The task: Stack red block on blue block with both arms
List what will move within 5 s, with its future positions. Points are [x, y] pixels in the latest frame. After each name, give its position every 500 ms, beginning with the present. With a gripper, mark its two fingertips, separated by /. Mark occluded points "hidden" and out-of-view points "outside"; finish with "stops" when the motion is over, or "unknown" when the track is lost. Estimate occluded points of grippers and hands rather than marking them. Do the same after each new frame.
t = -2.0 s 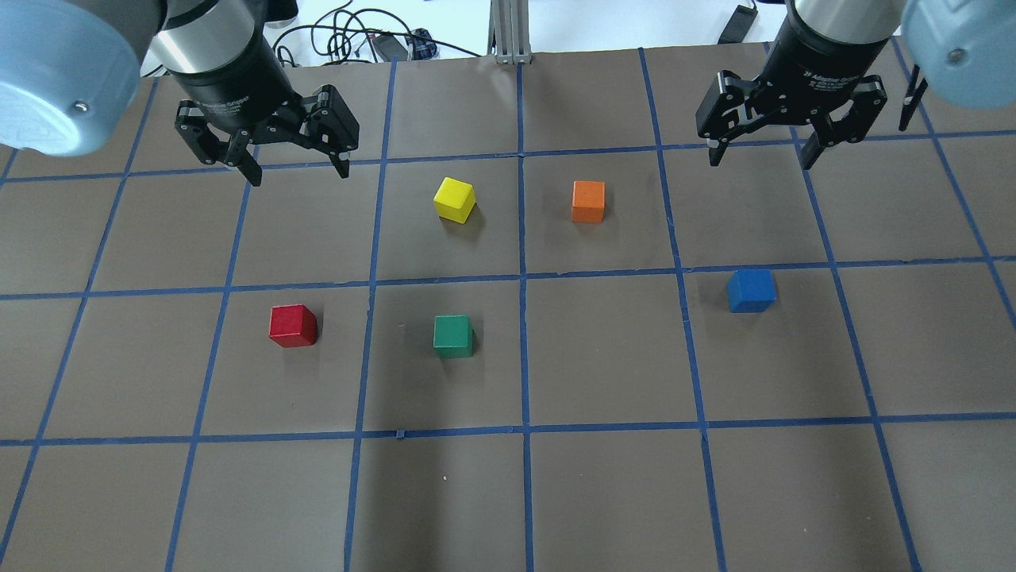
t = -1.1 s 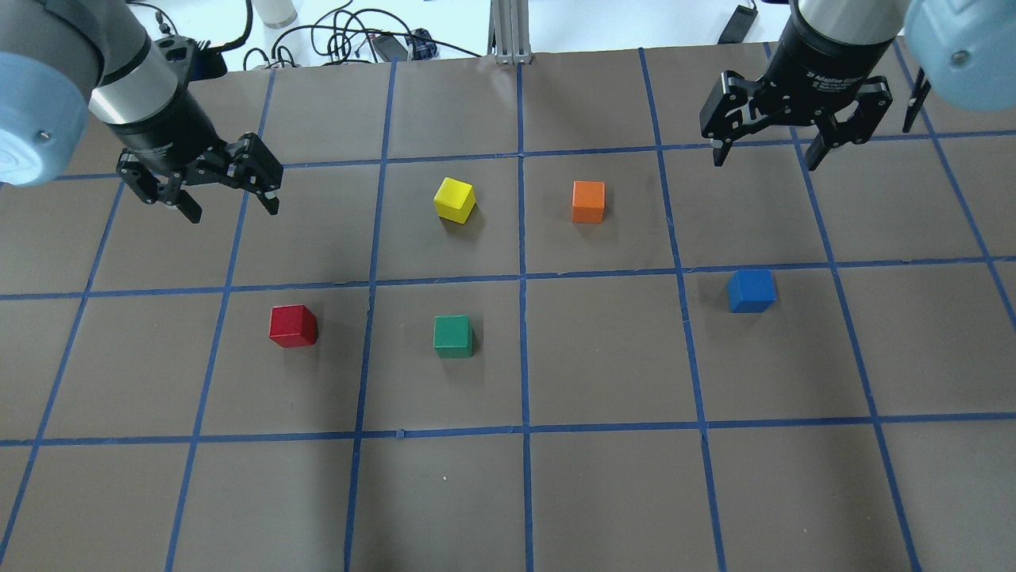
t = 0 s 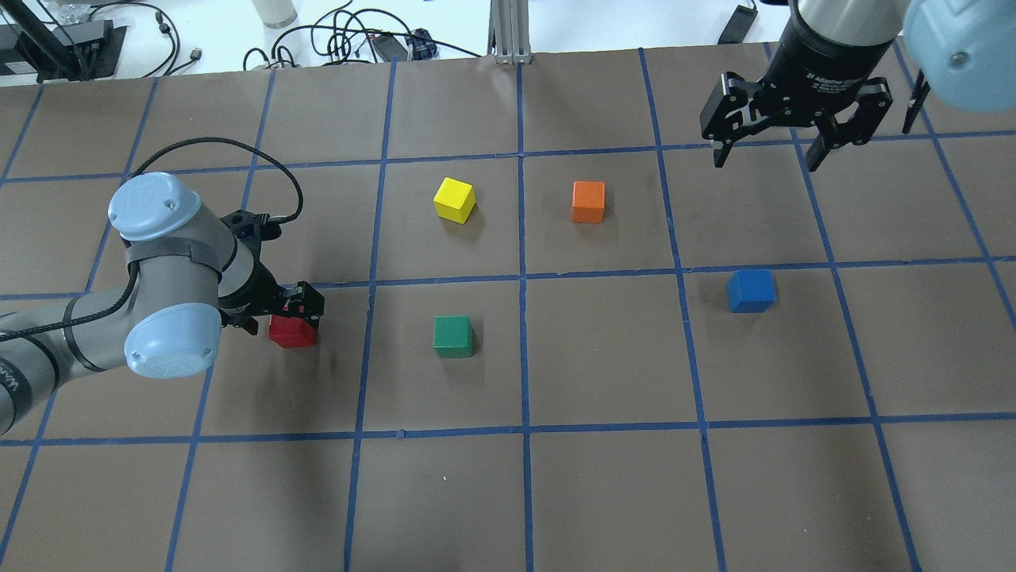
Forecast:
red block: [294, 326] [289, 324] [299, 289] [377, 243] [482, 260] [521, 287] [530, 302] [533, 308] stops
robot's left gripper: [258, 328]/[314, 322] [268, 327]/[310, 323] [266, 290]/[300, 290] [357, 237]/[394, 235] [478, 261]/[513, 259] [507, 288]/[541, 288] [492, 286]/[551, 287] [402, 204]/[468, 202] [284, 166]/[355, 163] [230, 178]/[302, 178] [218, 195]/[290, 195]
robot's right gripper: [721, 161]/[805, 165] [721, 162]/[805, 167] [720, 164]/[804, 168] [720, 164]/[804, 168] [720, 164]/[804, 168] [719, 163]/[803, 168] [719, 164]/[803, 169] [697, 187]/[778, 196] [596, 245]/[664, 261] [525, 276]/[583, 295] [505, 292]/[557, 314]

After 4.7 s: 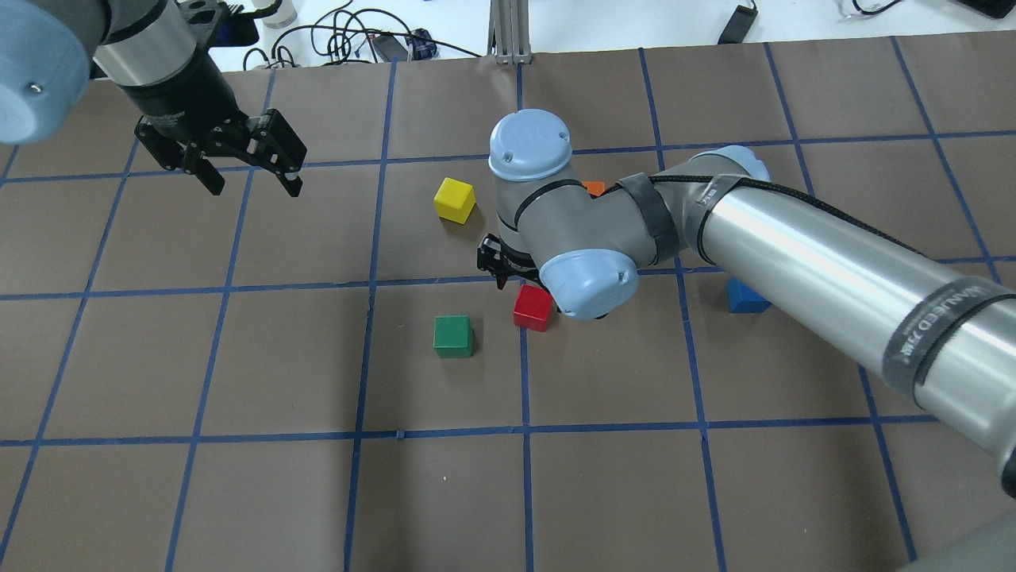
red block: [533, 308] [533, 310] [535, 309] [561, 286] [689, 259] [761, 258] [775, 270] [769, 279] stops
robot's right gripper: [509, 284]/[563, 305] [506, 296]/[557, 318] [518, 303]/[549, 319] [548, 282]/[580, 294] [671, 253]/[711, 258] [752, 257]/[792, 259] [756, 270]/[795, 273] [749, 279]/[788, 283] [748, 276]/[786, 280] [746, 279]/[784, 282] [735, 271]/[800, 276]

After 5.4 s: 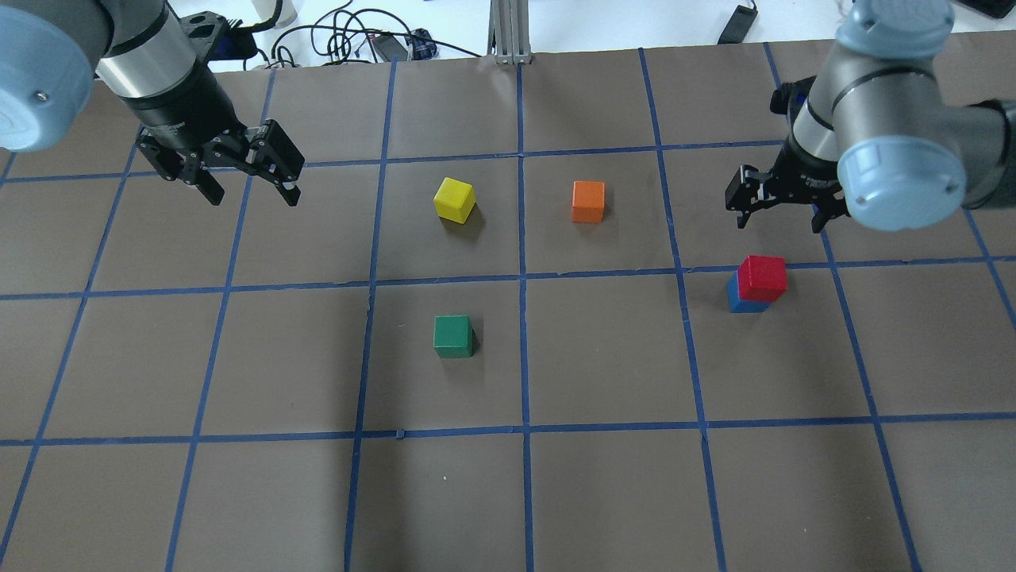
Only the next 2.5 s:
robot's left gripper: [223, 200]/[294, 200] [223, 199]/[294, 199] [217, 188]/[290, 189] [207, 166]/[284, 167] [214, 164]/[292, 165] [217, 172]/[295, 173]
robot's right gripper: [744, 222]/[813, 227] [733, 157]/[811, 164] [666, 174]/[747, 181] [682, 163]/[763, 173] [682, 158]/[763, 169] [668, 157]/[747, 170]

